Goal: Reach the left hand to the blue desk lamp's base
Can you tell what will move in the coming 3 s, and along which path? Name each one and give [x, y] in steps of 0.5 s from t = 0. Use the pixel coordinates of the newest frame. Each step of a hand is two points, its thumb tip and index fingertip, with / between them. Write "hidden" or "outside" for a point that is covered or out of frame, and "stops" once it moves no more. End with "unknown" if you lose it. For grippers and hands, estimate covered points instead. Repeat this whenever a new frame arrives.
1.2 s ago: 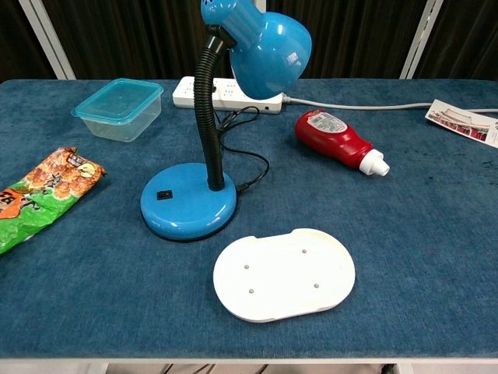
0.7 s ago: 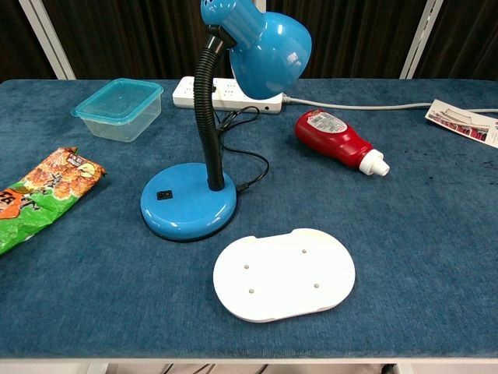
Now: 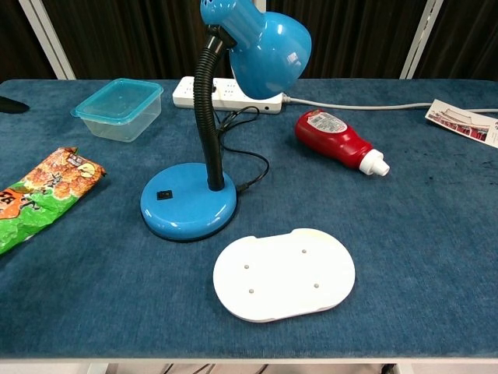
left robot hand: [0, 178]/[29, 108] [89, 241]/[138, 174] [123, 244]/[169, 188] [122, 246]/[167, 193] [117, 245]/[162, 192] [117, 247]/[164, 194] [117, 245]/[163, 196]

